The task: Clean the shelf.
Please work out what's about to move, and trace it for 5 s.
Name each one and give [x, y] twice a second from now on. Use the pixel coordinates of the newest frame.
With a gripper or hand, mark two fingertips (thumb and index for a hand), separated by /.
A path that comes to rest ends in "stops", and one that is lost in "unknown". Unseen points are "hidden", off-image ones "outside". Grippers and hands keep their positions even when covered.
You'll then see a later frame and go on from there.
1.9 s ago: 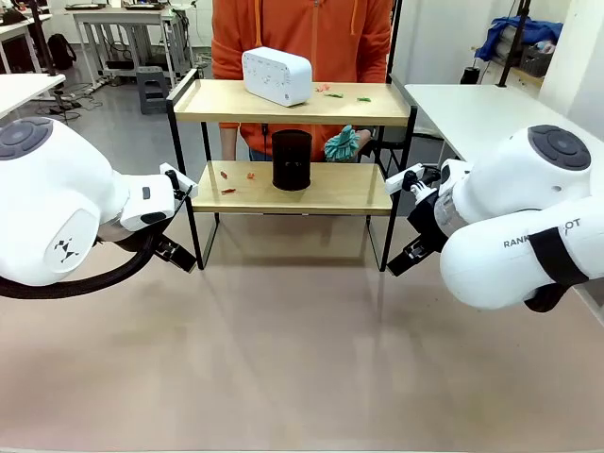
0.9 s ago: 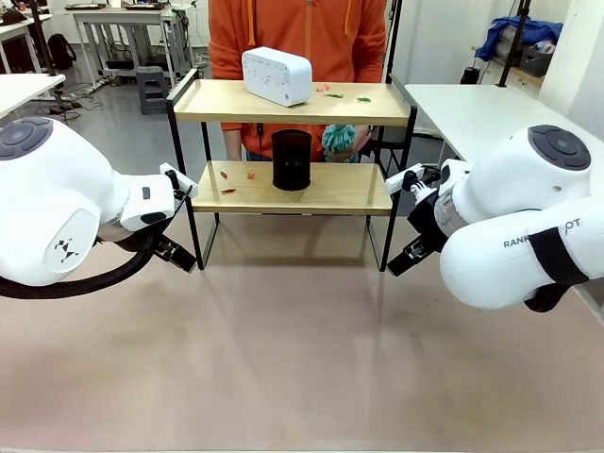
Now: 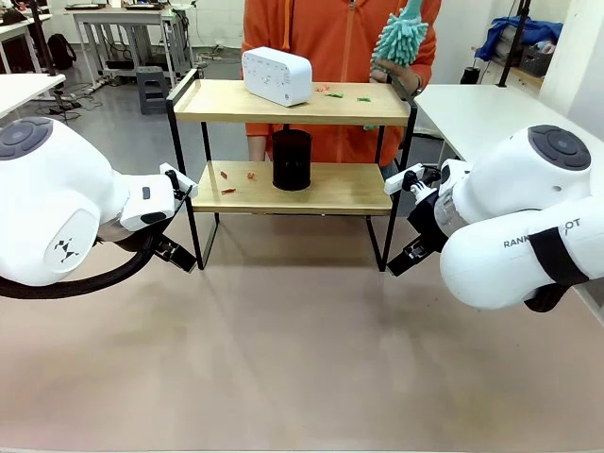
turquoise microfiber duster: [399, 42] [387, 25] [381, 18] [383, 16] [385, 16] [386, 16] [387, 16] [392, 17] [404, 23] [429, 50] [459, 110]
hand on the left: [263, 176]/[259, 189] [253, 177]/[248, 189] [250, 177]/[245, 190] [252, 177]/[247, 190] stops
hand on the right: [385, 57]/[375, 62] [374, 43]/[361, 47] [368, 37]/[354, 40] [371, 36]/[356, 39] [373, 36]/[359, 39] [373, 36]/[359, 40] [374, 37]/[359, 41] [379, 37]/[364, 42] [390, 43]/[375, 48] [419, 62]/[401, 72] [455, 96]/[427, 124]
robot's left gripper: [193, 271]/[160, 250] [193, 271]/[160, 250] [193, 271]/[160, 250] [193, 272]/[161, 251] [196, 268]/[163, 248] [196, 269]/[163, 249] [221, 242]/[190, 227] [85, 146]/[79, 162] outside outside outside
robot's right gripper: [422, 248]/[392, 270] [422, 248]/[392, 270] [422, 248]/[392, 270] [453, 238]/[423, 257] [511, 213]/[482, 221] [492, 219]/[463, 231] [497, 219]/[469, 230] outside outside outside outside

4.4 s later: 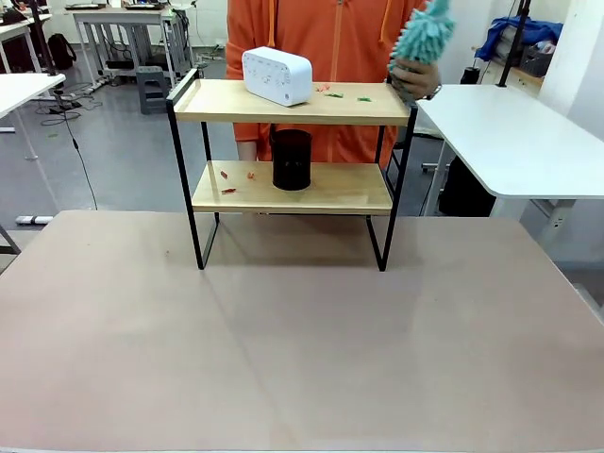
turquoise microfiber duster: [423, 38] [453, 98] [471, 132] [470, 126] [469, 122] [469, 124] [469, 125] [469, 126] [526, 95] [573, 119] [579, 153]
hand on the right: [412, 55]/[395, 61] [447, 89]/[422, 114] [467, 108]/[438, 144] [461, 104]/[437, 142] [459, 101]/[436, 141] [465, 102]/[435, 142] [462, 103]/[432, 142] [458, 104]/[430, 142] [416, 151]/[408, 176] outside outside
robot's right gripper: outside outside outside [558, 127]/[567, 60] [507, 163]/[497, 108] [492, 145]/[486, 112] [487, 132]/[486, 122] [488, 135]/[487, 128] [528, 118]/[528, 111] outside outside

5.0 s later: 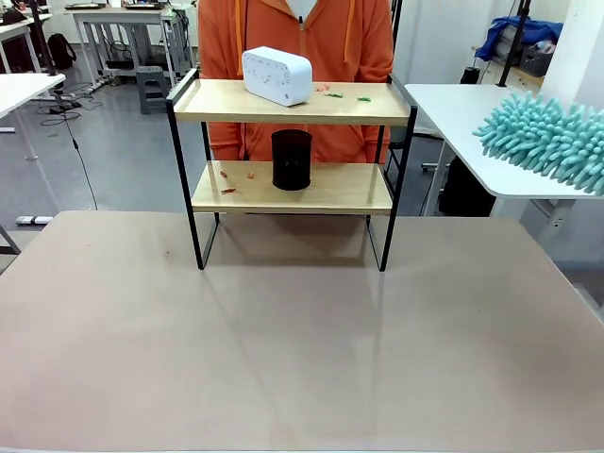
turquoise microfiber duster: [579, 153] [579, 147] [579, 147] [577, 153] [561, 185] [505, 255] [469, 236] [392, 212] [380, 199] [353, 184] [311, 175]
black cylindrical cup: [292, 160] [292, 160] [292, 157] [306, 86] [316, 52] [320, 42] [329, 24] [359, 22] stops
hand on the left: outside [230, 186]/[226, 196] [232, 180]/[227, 193] outside outside outside [237, 183]/[232, 194] [260, 178]/[255, 191] [267, 177]/[262, 189] stops
hand on the right: outside [305, 128]/[308, 141] [303, 127]/[304, 161] [314, 67]/[318, 79] [321, 36]/[327, 36] [327, 26]/[331, 26] [335, 5]/[341, 2] [365, 5]/[372, 2] stops
robot's right gripper: outside outside outside outside outside outside outside [452, 248]/[446, 248] [424, 230]/[418, 229] [393, 221]/[387, 219] [329, 207]/[323, 205]

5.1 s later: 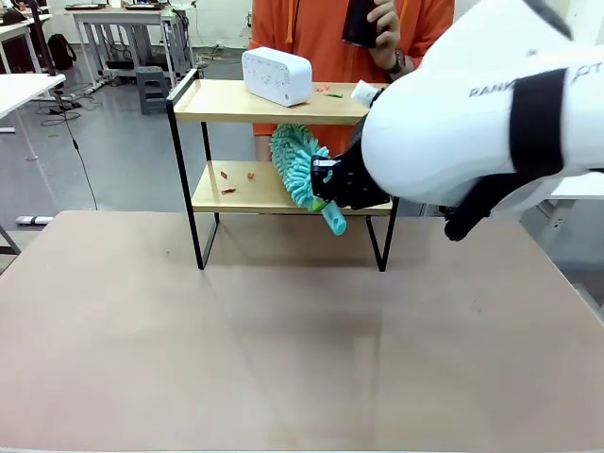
turquoise microfiber duster: [306, 176] [284, 189] [253, 200] [222, 211] [233, 209] [292, 212] [397, 223] [512, 236] [555, 234] stops
black cylindrical cup: [361, 20] [360, 20] [361, 19] [361, 19] [361, 19] [361, 21] [360, 24] [359, 26] [323, 98] [293, 154] [293, 154]
long red scrap: [228, 191] hidden hidden hidden [180, 279] stops
small red scrap: [224, 175] hidden hidden hidden [198, 231] stops
hand on the right: [369, 4]/[374, 1] [367, 4]/[372, 1] [368, 4]/[373, 1] [369, 4]/[373, 1] [369, 4]/[374, 1] [367, 5]/[373, 2] [366, 7]/[371, 5] [364, 10]/[370, 9] [335, 79]/[330, 94] [308, 128]/[301, 149] [314, 52]/[303, 37]
robot's right gripper: [323, 211]/[317, 209] [307, 230]/[300, 227] [274, 242]/[267, 240] [240, 251]/[233, 250] [261, 250]/[254, 248] [321, 250]/[315, 247] [549, 282]/[547, 279] outside stops

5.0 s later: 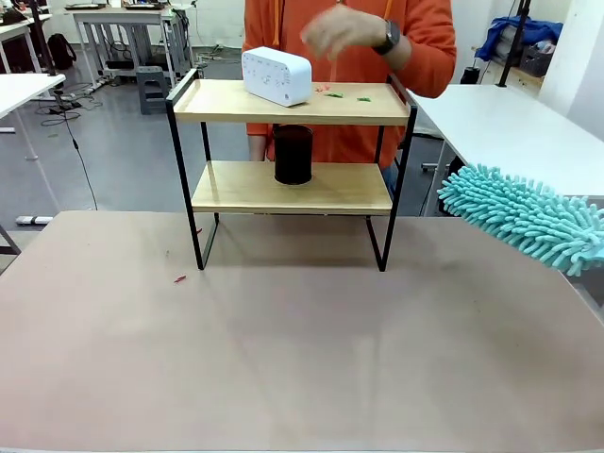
turquoise microfiber duster: [555, 233] [560, 219] [564, 206] [560, 45] [492, 48] [425, 52] [410, 68] [387, 90] [372, 94] [360, 93] [370, 133]
white power socket box: [277, 76] hidden hidden [311, 1] [307, 1] [304, 1] hidden hidden hidden hidden hidden
pink scrap: [323, 89] [323, 89] [323, 89] [323, 89] [323, 89] [323, 89] [323, 89] [323, 89] [309, 90] [293, 93] [204, 123]
thin green scrap: [334, 95] [334, 95] [334, 95] [334, 95] [334, 95] [334, 95] [334, 95] [334, 95] [322, 98] [307, 101] [301, 223]
wide green scrap: [363, 99] [363, 99] [363, 99] [363, 99] [363, 99] [363, 99] [363, 99] [349, 99] hidden hidden [319, 291]
hand on the left: [263, 175]/[259, 187] [252, 176]/[247, 188] [240, 177]/[235, 190] [235, 181]/[230, 193] outside outside [242, 182]/[237, 193] [260, 178]/[256, 190] [266, 177]/[262, 189] [269, 176]/[264, 189] outside
hand on the right: [314, 52]/[303, 37] [318, 27]/[300, 19] [321, 3]/[296, 1] [323, 1]/[298, 0] [320, 2]/[295, 0] [318, 2]/[293, 0] [334, 0]/[307, 0] [353, 0]/[326, 0] [360, 0]/[333, 0] stops
robot's right gripper: outside outside outside outside [529, 99]/[525, 93] [460, 90]/[453, 87] [433, 105]/[426, 102] [405, 132]/[398, 130] [396, 128]/[389, 126] [395, 124]/[388, 122] [441, 151]/[438, 148]

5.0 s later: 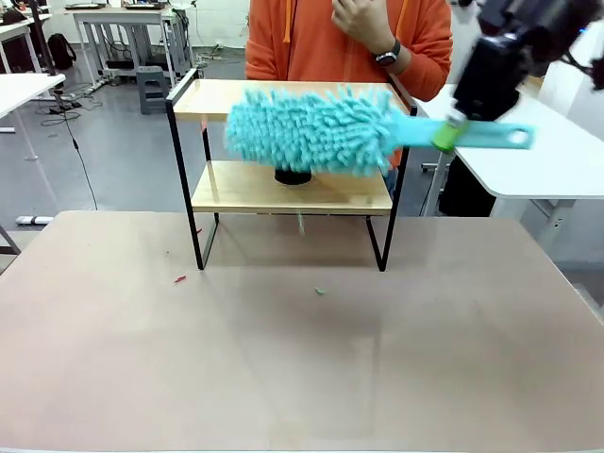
turquoise microfiber duster: [370, 133] [408, 139] [510, 107] [570, 130] [583, 153] [583, 146] [585, 145] [593, 40] [542, 170] [495, 204] [452, 198]
white power socket box: hidden hidden hidden hidden [313, 21] [299, 56] [292, 74] stops
pink scrap: [204, 123] [195, 252] [193, 278] stops
thin green scrap: [301, 223] [320, 275] [324, 286] stops
hand on the right: [363, 0]/[337, 0] [363, 0]/[336, 0] [362, 0]/[335, 0] [360, 0]/[334, 0] [340, 3]/[318, 1] [313, 34]/[291, 39] [287, 45]/[276, 17] [363, 137]/[367, 142] outside outside outside
robot's left gripper: outside outside outside outside outside outside outside [26, 47]/[60, 87] [125, 72]/[156, 106] [152, 80]/[176, 109] [217, 143]/[240, 161]
robot's right gripper: [441, 151]/[438, 148] [516, 160]/[516, 156] [599, 143]/outside outside outside outside outside outside outside outside [572, 223]/[577, 223]

